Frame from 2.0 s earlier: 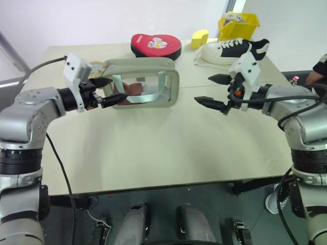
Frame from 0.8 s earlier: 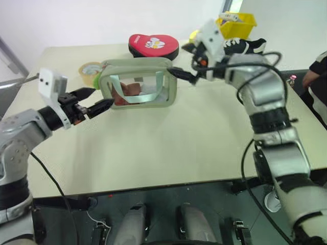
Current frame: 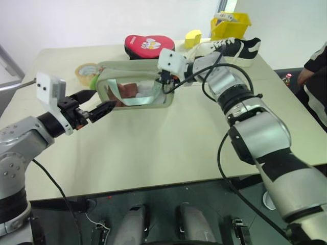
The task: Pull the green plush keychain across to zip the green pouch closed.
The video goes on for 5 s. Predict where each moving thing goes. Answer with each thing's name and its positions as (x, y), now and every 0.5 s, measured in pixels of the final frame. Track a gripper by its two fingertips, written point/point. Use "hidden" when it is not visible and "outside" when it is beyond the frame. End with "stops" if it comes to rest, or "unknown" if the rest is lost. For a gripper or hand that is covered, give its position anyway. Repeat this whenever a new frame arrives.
green zippered pouch: (135, 85) (165, 86) (177, 99) (178, 101) (178, 106) (175, 113) (174, 118) stops
green plush keychain: (95, 82) (123, 81) (132, 94) (134, 100) (134, 105) (130, 113) (128, 118) (129, 119) (129, 120) (130, 119) (128, 117)
left gripper: (97, 91)/(117, 102) (109, 90)/(128, 101) (120, 88)/(135, 101) (118, 92)/(133, 106) (117, 96)/(132, 109) (116, 97)/(131, 111) (115, 98)/(130, 111) (113, 95)/(126, 108) (110, 92)/(122, 105) (113, 96)/(123, 108) (116, 104)/(124, 112)
right gripper: (156, 74)/(154, 80) (187, 80)/(184, 86) (202, 86)/(199, 93) (197, 76)/(196, 98) (184, 81)/(183, 101) (183, 95)/(179, 107) (184, 102)/(180, 112) (194, 93)/(190, 111) (204, 85)/(199, 110) (208, 91)/(203, 116) (207, 97)/(203, 115)

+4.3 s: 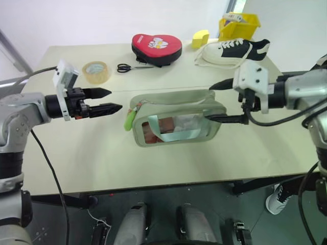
green plush keychain: (130, 120) (129, 118) (127, 115) (126, 112) (146, 100) (158, 92) (157, 93) (156, 93) (157, 93) stops
left gripper: (112, 92)/(123, 106) (115, 100)/(124, 111) (118, 108)/(124, 115) (121, 112)/(125, 115) (137, 99)/(142, 109) (142, 93)/(147, 104) (137, 99)/(143, 108) (133, 106)/(139, 113) (131, 110)/(137, 116) stops
right gripper: (208, 89)/(204, 117) (208, 95)/(203, 115) (207, 101)/(202, 114) (206, 106)/(201, 112) (205, 106)/(200, 112) (205, 104)/(200, 111) (207, 94)/(202, 109) (208, 84)/(204, 107) (191, 78)/(185, 105) (164, 79)/(160, 106) (159, 85)/(157, 100)

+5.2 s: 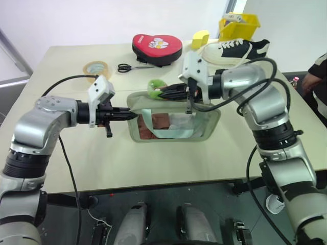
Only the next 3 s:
green zippered pouch: (173, 116) (176, 116) (178, 115) (178, 117) stops
green plush keychain: (158, 89) (188, 101) (219, 113) (223, 117) (253, 79) (235, 118) (225, 125)
left gripper: (132, 110)/(138, 115) (134, 109)/(141, 115) (136, 109)/(143, 114) (138, 111)/(144, 117) (138, 112)/(145, 117) stops
right gripper: (159, 89)/(157, 95) (189, 100)/(187, 105) (219, 110)/(217, 115) (224, 114)/(223, 119) (255, 75)/(256, 80) (236, 116)/(237, 120) (224, 122)/(223, 127)

